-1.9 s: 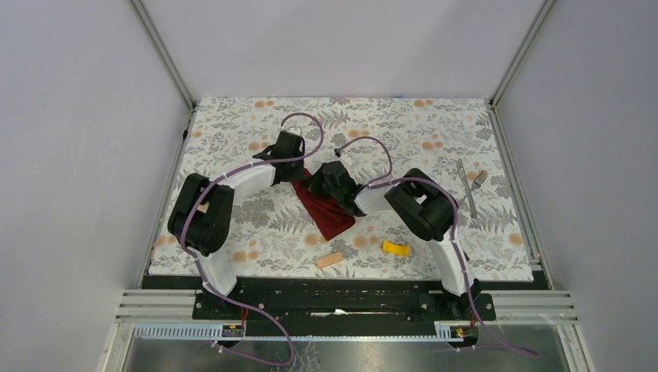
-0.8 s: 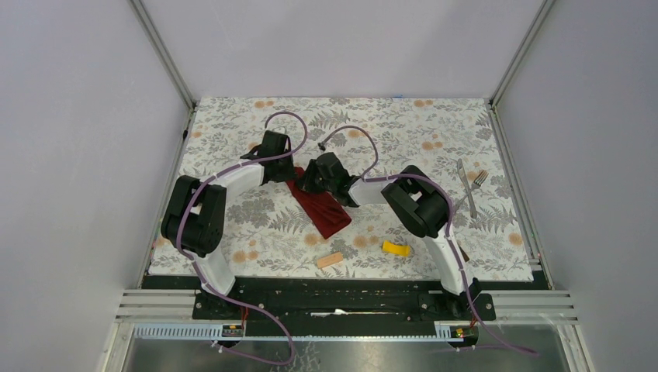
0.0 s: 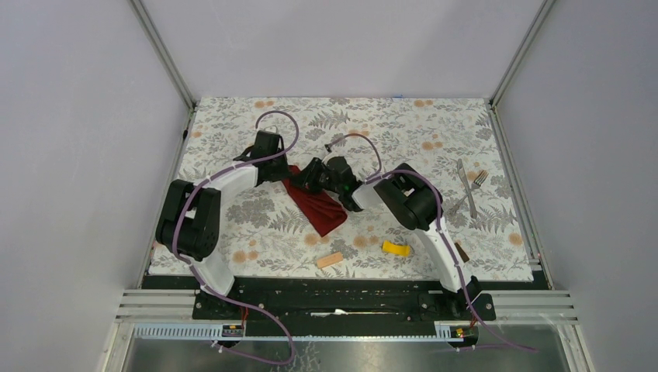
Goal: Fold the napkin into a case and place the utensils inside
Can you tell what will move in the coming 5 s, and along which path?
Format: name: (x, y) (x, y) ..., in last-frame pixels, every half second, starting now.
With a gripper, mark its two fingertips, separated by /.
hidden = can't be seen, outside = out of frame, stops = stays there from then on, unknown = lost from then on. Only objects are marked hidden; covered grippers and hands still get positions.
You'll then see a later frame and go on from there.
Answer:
robot's left gripper: (290, 175)/(290, 175) (287, 173)/(287, 173) (286, 179)/(286, 179) (287, 179)/(287, 179) (289, 178)/(289, 178) (284, 181)/(288, 180) (259, 190)/(267, 185) (280, 191)/(283, 189) (280, 191)/(283, 189) (280, 198)/(285, 195) (283, 208)/(290, 203)
robot's right gripper: (289, 179)/(292, 181) (285, 177)/(289, 180) (293, 180)/(299, 183) (295, 177)/(302, 180) (294, 179)/(294, 179) (284, 183)/(285, 183) (287, 185)/(288, 185) (285, 186)/(285, 186) (285, 184)/(285, 185) (292, 191)/(297, 192) (307, 198)/(323, 185)

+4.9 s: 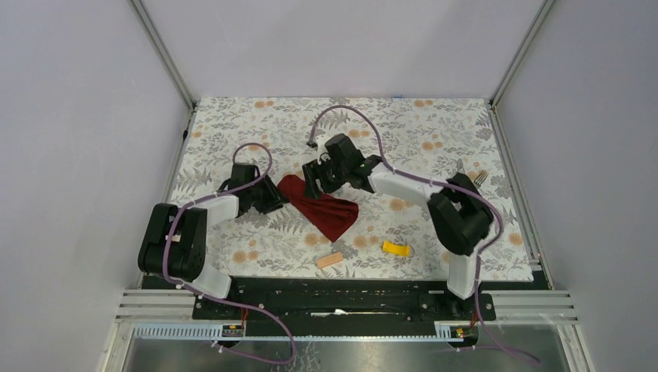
dark red napkin: (322, 208) (321, 208) (321, 208) (318, 208) (317, 209) (315, 210) (316, 210) (317, 210) (315, 212) (310, 211) (308, 210)
robot's left gripper: (282, 205)/(288, 201) (294, 223)/(300, 214) (303, 226)/(307, 217) (310, 224)/(311, 221) (315, 223)/(315, 222) (305, 226)/(307, 223) (297, 186)/(297, 186) (303, 198)/(303, 198) (300, 199)/(300, 199) (285, 189)/(292, 184) (273, 206)/(276, 203)
robot's right gripper: (305, 195)/(320, 186) (321, 210)/(333, 189) (328, 216)/(338, 197) (327, 213)/(327, 212) (321, 218)/(321, 218) (320, 222)/(321, 220) (319, 221)/(321, 220) (312, 226)/(320, 221) (304, 187)/(309, 188) (299, 197)/(302, 198) (289, 187)/(291, 187)

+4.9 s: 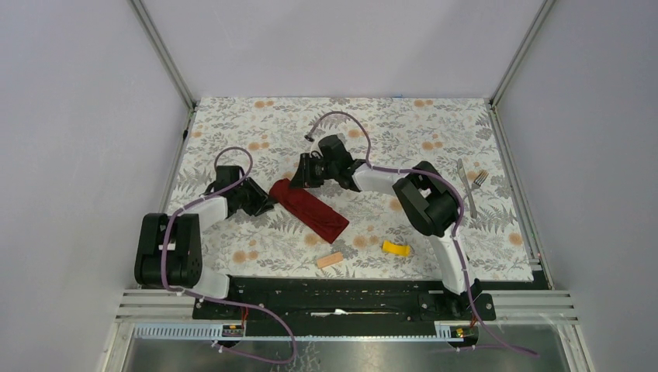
dark red napkin: (308, 210) (302, 213) (296, 217) (295, 219) (304, 217) (306, 217) (307, 216) (307, 216) (304, 220) (307, 209) (335, 199)
robot's left gripper: (272, 206)/(276, 202) (277, 197)/(278, 195) (275, 201)/(277, 198) (283, 204)/(284, 202) (284, 210)/(286, 207) (276, 221)/(280, 217) (258, 214)/(264, 207) (254, 219)/(261, 212) (253, 219)/(259, 212) (266, 206)/(272, 201) (298, 193)/(304, 188)
robot's right gripper: (289, 187)/(292, 187) (280, 196)/(281, 197) (288, 195)/(290, 195) (287, 189)/(287, 189) (288, 187)/(291, 188) (294, 203)/(310, 200) (291, 226)/(309, 213) (294, 226)/(306, 218) (302, 223)/(302, 223) (307, 207)/(307, 207) (340, 197)/(343, 202)

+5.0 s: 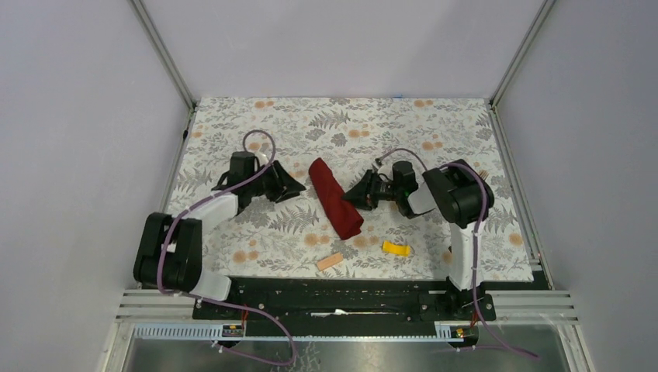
dark red napkin: (335, 199) (339, 199) (340, 198) (337, 199) (329, 199) (319, 197) (309, 194) (304, 191) (304, 187) (299, 176) (292, 151)
robot's left gripper: (299, 192)/(304, 187) (334, 167)/(338, 163) (331, 174)/(337, 170) (331, 170)/(337, 166) (315, 169)/(330, 163) (319, 231)/(330, 225) (297, 214)/(312, 205) (267, 222)/(283, 207) (280, 228)/(294, 212) (271, 198)/(281, 184) (264, 162)/(272, 147)
robot's right gripper: (341, 197)/(344, 202) (346, 197)/(351, 197) (357, 222)/(361, 222) (346, 224)/(350, 225) (346, 214)/(358, 215) (358, 221)/(366, 223) (322, 234)/(326, 237) (302, 212)/(312, 216) (337, 208)/(352, 211) (313, 177)/(321, 181) (295, 140)/(303, 144)

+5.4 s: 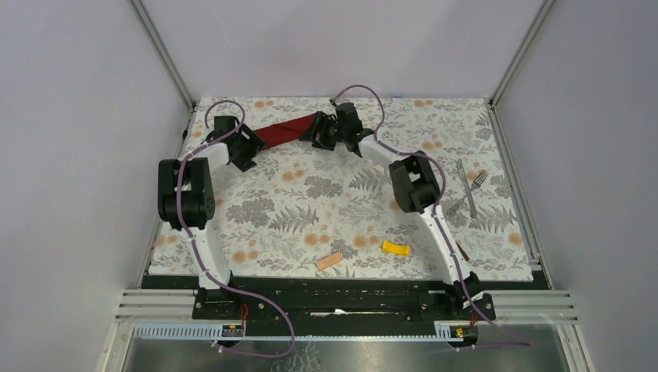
silver fork: (468, 193) (468, 193) (468, 193) (468, 193) (468, 193) (468, 193) (467, 193) (437, 185) (382, 191) (331, 211) (335, 214)
robot's left gripper: (255, 163)/(267, 147) (203, 190)/(223, 171) (244, 186)/(265, 174) (288, 169)/(311, 169) (293, 171)/(314, 174) (303, 178)/(322, 181) (302, 178)/(321, 181) (296, 173)/(316, 175) (280, 179)/(296, 171) (299, 211)/(312, 206) (311, 217)/(322, 214)
robot's right gripper: (300, 139)/(312, 144) (325, 168)/(339, 165) (340, 184)/(359, 180) (455, 158)/(475, 172) (458, 184)/(472, 193) (456, 193)/(467, 200) (461, 197)/(464, 199) (448, 189)/(448, 189) (374, 193)/(374, 193) (354, 214)/(354, 214) (352, 218)/(352, 218)

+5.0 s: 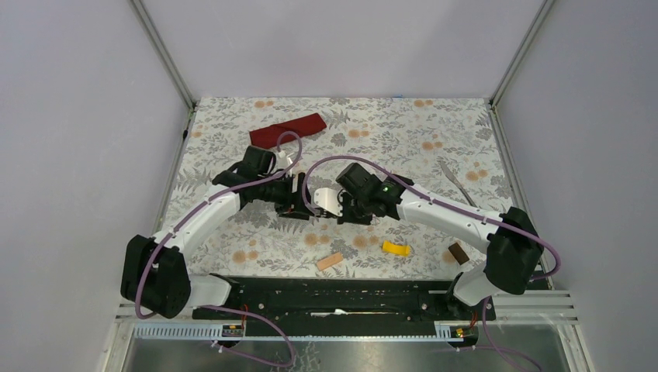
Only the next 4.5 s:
silver fork: (335, 214) (332, 213) (315, 201) (270, 161) (257, 147) (260, 142) (264, 138) (267, 138) (270, 137) (275, 131)
robot's left gripper: (310, 217)/(321, 214) (318, 216)/(322, 216) (306, 208)/(306, 208) (247, 160)/(247, 160) (236, 155)/(236, 155) (237, 151)/(237, 151) (242, 146)/(242, 146) (252, 144)/(252, 144) (248, 146)/(248, 146) (255, 139)/(255, 139)
robot's right gripper: (352, 217)/(352, 217) (350, 219)/(350, 219) (347, 219)/(351, 195) (344, 210)/(365, 187) (343, 221)/(364, 201) stops

